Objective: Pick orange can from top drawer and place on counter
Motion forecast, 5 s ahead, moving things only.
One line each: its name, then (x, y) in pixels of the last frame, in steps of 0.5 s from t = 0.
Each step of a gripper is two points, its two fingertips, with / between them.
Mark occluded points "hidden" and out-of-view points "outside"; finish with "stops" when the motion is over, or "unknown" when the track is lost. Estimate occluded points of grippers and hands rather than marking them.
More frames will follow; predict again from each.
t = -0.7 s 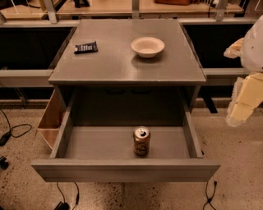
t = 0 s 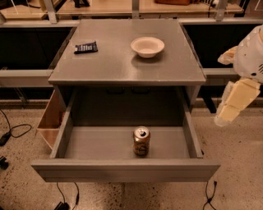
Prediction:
orange can: (141, 141) (141, 141) (141, 141) (141, 141) (141, 141) (141, 141) (141, 141) (141, 141) (141, 140) (142, 133) (133, 111)
robot gripper: (219, 123)/(219, 60) (195, 128)/(203, 73) (171, 133)/(187, 85) (165, 138)/(180, 92) (159, 142)/(173, 100) (149, 150)/(158, 109) (143, 153)/(150, 113) (136, 156)/(141, 118) (132, 149)/(136, 123) (131, 137)/(135, 119) (122, 113)/(126, 95)

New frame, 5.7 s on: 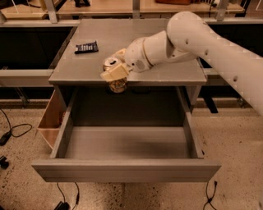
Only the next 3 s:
orange can: (115, 75) (104, 63) (100, 60) stops
robot gripper: (102, 76)/(107, 59) (91, 62)/(97, 47) (88, 57)/(95, 43) (88, 57)/(95, 43) (90, 57)/(99, 38) (93, 56)/(107, 31) (96, 56)/(114, 24)

